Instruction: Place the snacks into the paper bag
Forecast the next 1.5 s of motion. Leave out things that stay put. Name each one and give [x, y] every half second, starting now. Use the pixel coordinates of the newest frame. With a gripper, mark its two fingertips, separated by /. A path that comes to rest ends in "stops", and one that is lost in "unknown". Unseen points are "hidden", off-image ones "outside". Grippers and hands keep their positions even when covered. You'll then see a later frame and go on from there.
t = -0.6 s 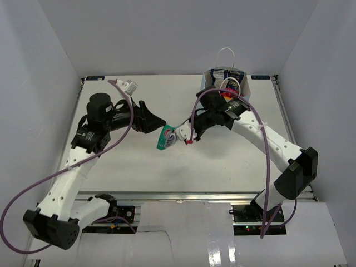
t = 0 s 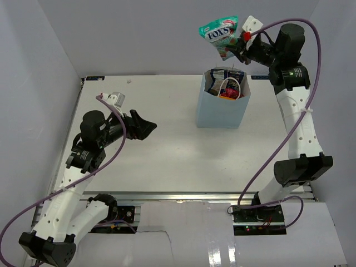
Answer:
teal Fox's candy bag: [220, 36] [223, 77] [222, 89] [224, 89]
robot's right gripper: [226, 47]/[229, 42] [232, 86]/[234, 83] [233, 88]/[240, 72] [241, 73]/[259, 64]

